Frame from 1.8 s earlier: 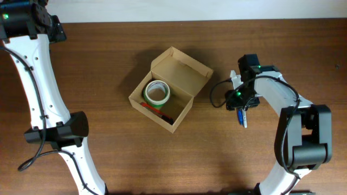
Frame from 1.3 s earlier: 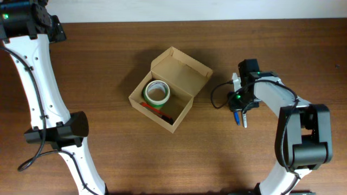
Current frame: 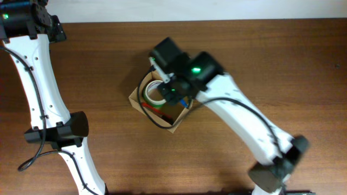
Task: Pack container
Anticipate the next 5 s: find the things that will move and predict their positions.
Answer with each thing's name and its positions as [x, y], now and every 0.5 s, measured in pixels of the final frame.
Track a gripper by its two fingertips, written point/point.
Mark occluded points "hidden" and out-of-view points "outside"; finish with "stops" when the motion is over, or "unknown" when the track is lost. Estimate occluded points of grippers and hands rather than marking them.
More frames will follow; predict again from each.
blue pen: [175, 95] [162, 102] [154, 109] hidden hidden hidden hidden hidden hidden hidden hidden
black and white marker: hidden [243, 111] [243, 111] [243, 111] hidden [243, 111] [243, 111] [241, 110] [237, 103] [229, 54] [181, 78]
robot's right gripper: [173, 89]/[174, 89] [159, 100]/[159, 100] [151, 109]/[152, 108] [150, 115]/[155, 109] [165, 76]/[175, 65] [287, 79]/[306, 79] [240, 111]/[253, 109] [235, 113]/[244, 112] [236, 111]/[236, 111] [236, 36]/[236, 36] [175, 80]/[175, 80]

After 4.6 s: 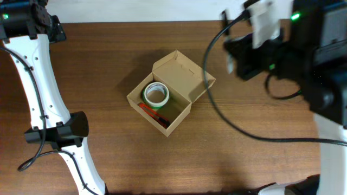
black and white marker: [228, 42] [169, 87] [153, 107] [152, 112] [150, 117] [149, 120] [149, 120] [149, 120] hidden hidden hidden
cardboard box with lid: [171, 92] [171, 92] [171, 92] [170, 94] [170, 95] [170, 96] [170, 96] [170, 96] [164, 91] [161, 86] [160, 85]
robot's left gripper: [15, 45]/[51, 36] [15, 45]/[51, 36] [15, 45]/[51, 36] [15, 45]/[51, 36] [15, 45]/[51, 36] [29, 43]/[62, 33] [106, 41]/[134, 42] [118, 61]/[129, 63] [115, 59]/[126, 61] [111, 59]/[124, 60] [115, 61]/[115, 61]
robot's right gripper: [224, 46]/[224, 46] [170, 85]/[170, 85] [155, 105]/[155, 105] [146, 117]/[150, 113] [151, 105]/[159, 97] [217, 51]/[237, 42] [265, 93]/[284, 94] [209, 108]/[210, 108] [199, 95]/[199, 95] [192, 77]/[192, 77] [202, 73]/[202, 73]

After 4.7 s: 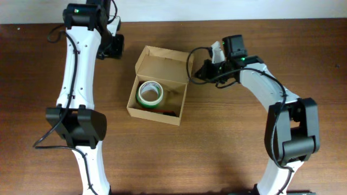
cardboard box with lid: [160, 85] [160, 85] [160, 85] [160, 85] [160, 85] [159, 82] [158, 77] [158, 80] [157, 85] [157, 90] [156, 97]
red box cutter: [158, 112] [158, 112] [158, 112] [158, 112] [158, 112] [159, 111] [159, 109] [159, 109] [157, 113] [155, 116] [153, 119]
robot's left gripper: [110, 55]/[118, 55] [124, 71]/[124, 71] [134, 71]/[134, 71] [127, 74]/[127, 74] [132, 71]/[132, 71] [136, 60]/[136, 60] [133, 49]/[133, 49] [128, 37]/[128, 37] [139, 39]/[139, 39] [137, 39]/[137, 39] [129, 33]/[129, 33]
robot's right gripper: [197, 75]/[197, 75] [200, 74]/[200, 74] [196, 79]/[196, 79] [203, 75]/[203, 75] [189, 80]/[189, 80] [185, 71]/[185, 71] [185, 57]/[185, 57] [184, 40]/[184, 40] [177, 46]/[177, 46] [181, 58]/[181, 58] [181, 71]/[181, 71]

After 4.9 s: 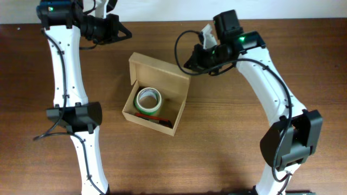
cardboard box with lid: [157, 94] [153, 106] [153, 107] [152, 107] [152, 107] [152, 107] [152, 107] [151, 106] [151, 102] [155, 99] [156, 99]
robot's left gripper: [131, 34]/[131, 34] [123, 35]/[123, 35] [121, 71]/[121, 71] [133, 109]/[133, 109] [132, 120]/[132, 120] [132, 114]/[132, 114] [114, 98]/[114, 98] [109, 110]/[109, 110] [117, 121]/[117, 121] [125, 120]/[125, 120] [87, 75]/[87, 75]
robot's right gripper: [184, 68]/[184, 68] [173, 90]/[173, 90] [181, 103]/[181, 103] [181, 117]/[181, 117] [174, 121]/[174, 121] [172, 113]/[172, 113] [196, 89]/[196, 89] [194, 115]/[194, 115] [173, 96]/[173, 96] [182, 87]/[183, 87] [216, 60]/[216, 60]

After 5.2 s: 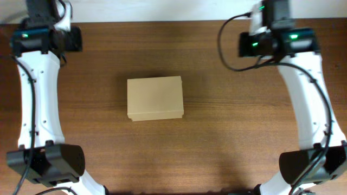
robot's left gripper: [67, 38]/[71, 37] [45, 25]/[80, 27] [45, 25]/[80, 27] [45, 25]/[79, 27] [44, 26]/[79, 27] [44, 26]/[79, 27] [44, 26]/[79, 27] [44, 26]/[79, 27] [41, 48]/[79, 49] [41, 95]/[82, 90] [54, 116]/[95, 111]
robot's right gripper: [246, 45]/[246, 45] [257, 55]/[287, 58] [257, 56]/[287, 59] [268, 31]/[302, 33] [264, 100]/[298, 101] [246, 121]/[275, 120] [241, 132]/[268, 131] [239, 140]/[265, 139] stops

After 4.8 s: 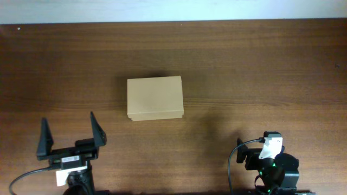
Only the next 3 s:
robot's left gripper: [46, 116]/[89, 110] [69, 113]/[106, 111] [86, 120]/[117, 121] stops

